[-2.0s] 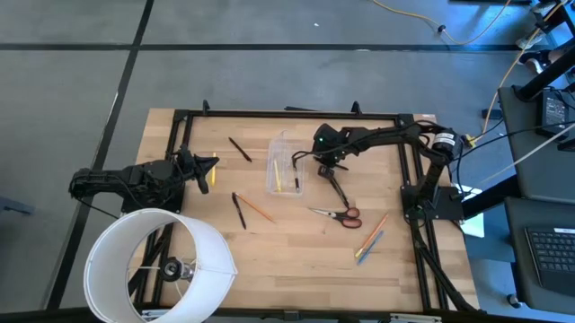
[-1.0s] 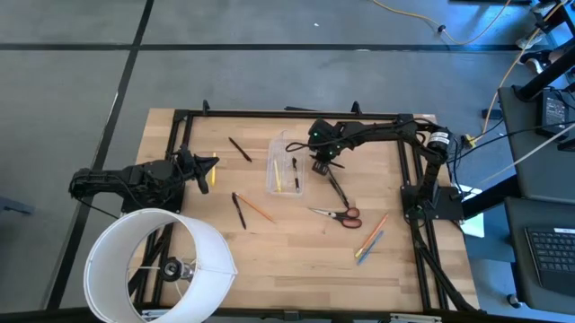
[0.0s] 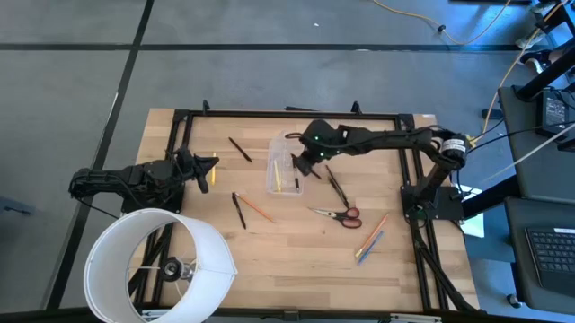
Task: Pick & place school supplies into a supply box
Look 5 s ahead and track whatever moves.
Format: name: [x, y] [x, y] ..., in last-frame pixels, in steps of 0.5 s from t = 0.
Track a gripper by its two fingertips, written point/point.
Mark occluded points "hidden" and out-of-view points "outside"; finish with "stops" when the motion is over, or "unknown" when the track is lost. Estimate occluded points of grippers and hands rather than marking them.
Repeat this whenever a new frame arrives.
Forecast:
black pen: [306, 166] [296, 168] [290, 170] stops
black and silver pen: [296, 175] [294, 174] [292, 174] [289, 174] [286, 174] stops
robot's right gripper: [297, 159]/[298, 158] [287, 155]/[289, 154] [284, 159]/[285, 158] [283, 160]/[286, 158] [288, 155]/[292, 151] [324, 174]/[327, 170] [338, 180]/[340, 176] [339, 181]/[341, 176] [334, 179]/[336, 174] [329, 178]/[331, 173] [328, 177]/[330, 172]

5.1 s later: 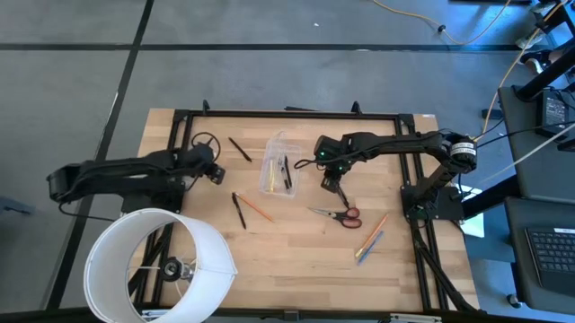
yellow pencil: hidden hidden hidden hidden [239, 146] [254, 149] [267, 152] [273, 156] stops
robot's left gripper: [212, 166]/[218, 170] [209, 174]/[215, 177] [211, 175]/[213, 176] [219, 164]/[221, 165] [241, 141]/[243, 143] [260, 142]/[261, 144] [267, 156]/[267, 159] [274, 160]/[274, 163] stops
robot's right gripper: [327, 177]/[329, 172] [327, 177]/[329, 172] [327, 177]/[329, 172] [323, 175]/[325, 170] [316, 170]/[318, 165] [295, 150]/[296, 144] [282, 158]/[281, 152] [281, 157]/[281, 151] [281, 163]/[279, 150] [275, 167]/[274, 156] [275, 160]/[275, 158]

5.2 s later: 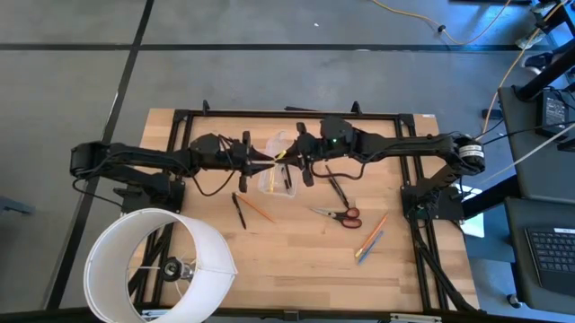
yellow pencil: [277, 159] [306, 153] [302, 160] [297, 168] [296, 171] [295, 171] [294, 171] [293, 171] [286, 169] stops
robot's left gripper: [274, 159]/[273, 164] [267, 167]/[267, 173] [264, 171]/[264, 177] [259, 176]/[259, 181] [258, 177]/[259, 181] [258, 176]/[259, 181] [258, 176]/[259, 181] [258, 177]/[259, 181] [256, 171]/[257, 176] [247, 154]/[249, 159] [244, 152]/[246, 156]
robot's right gripper: [277, 160]/[276, 158] [305, 151]/[306, 149] [301, 157]/[301, 155] [294, 166]/[295, 164] [294, 169]/[295, 167] [294, 169]/[295, 167] [294, 169]/[295, 166] [295, 164]/[297, 159] [297, 157]/[300, 153] [300, 162]/[302, 158] [300, 162]/[302, 158]

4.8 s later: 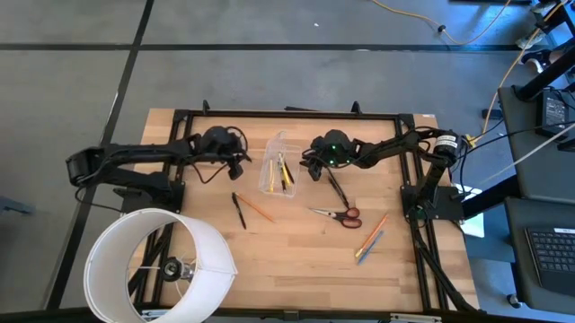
black pen: [240, 150] [240, 150] [240, 150] [240, 150] [240, 151] [239, 151] [237, 159] [238, 159] [245, 156] [258, 156] [272, 157]
robot's left gripper: [245, 153]/[247, 157] [244, 151]/[246, 155] [241, 150]/[245, 160] [245, 149]/[249, 160] [245, 151]/[245, 161] [241, 157]/[243, 165] [242, 163]/[243, 165] [239, 163]/[239, 164] [249, 145]/[249, 146] [270, 141]/[270, 143] [281, 148]/[281, 150]
robot's right gripper: [300, 162]/[302, 158] [300, 163]/[303, 158] [300, 163]/[303, 158] [300, 163]/[303, 158] [301, 163]/[303, 159] [301, 163]/[303, 159] [301, 163]/[303, 159] [301, 163]/[303, 159] [301, 163]/[303, 158] [303, 143]/[306, 137] [296, 159]/[296, 151]

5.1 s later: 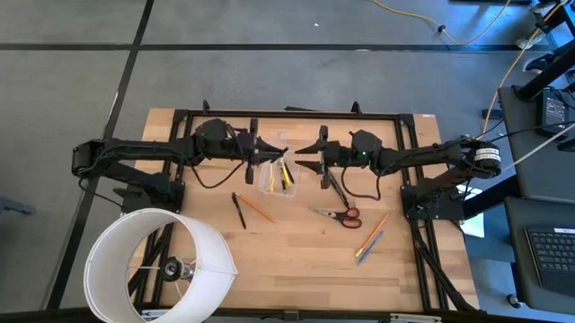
black pen: [275, 157] [273, 161] [274, 161] [276, 160] [290, 151] [300, 158] [295, 168] [290, 169] stops
robot's left gripper: [282, 152]/[282, 154] [282, 157]/[282, 159] [282, 156]/[282, 159] [282, 155]/[282, 159] [279, 149]/[279, 152] [252, 148]/[253, 151] [252, 150]/[253, 153] [254, 155]/[255, 157] [254, 155]/[255, 157] [254, 154]/[255, 157] [253, 177]/[252, 181]
robot's right gripper: [295, 161]/[295, 153] [277, 165]/[277, 157] [277, 163]/[276, 161] [277, 160]/[277, 158] [287, 150]/[287, 148] [301, 161]/[302, 160] [292, 171]/[293, 170] [288, 170]/[289, 170] [289, 173]/[290, 173] [287, 173]/[290, 172] [291, 169]/[294, 166]

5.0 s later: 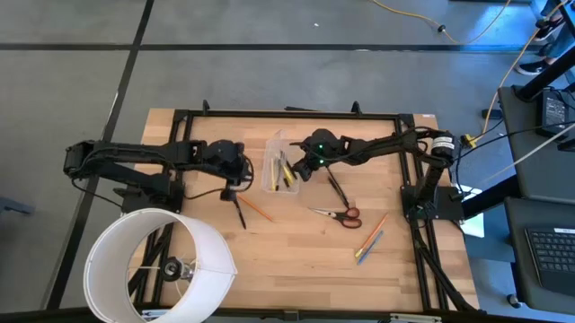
black pen: [239, 211] [239, 211] [239, 211] [239, 211] [240, 213] [242, 214] [251, 214] [270, 208] [278, 192] [278, 189] [276, 188]
robot's left gripper: [253, 177]/[252, 181] [248, 198]/[245, 205] [241, 202]/[237, 209] [237, 206]/[233, 213] [235, 209]/[234, 212] [236, 210]/[236, 211] [245, 215]/[245, 216] [274, 208]/[274, 209] [284, 189]/[284, 191] [286, 184]/[286, 186] [287, 181]/[287, 183]
robot's right gripper: [291, 169]/[294, 166] [302, 162]/[305, 158] [302, 162]/[305, 158] [302, 162]/[305, 158] [302, 162]/[305, 158] [303, 164]/[306, 159] [304, 165]/[305, 160] [302, 173]/[301, 166] [294, 191]/[292, 184] stops

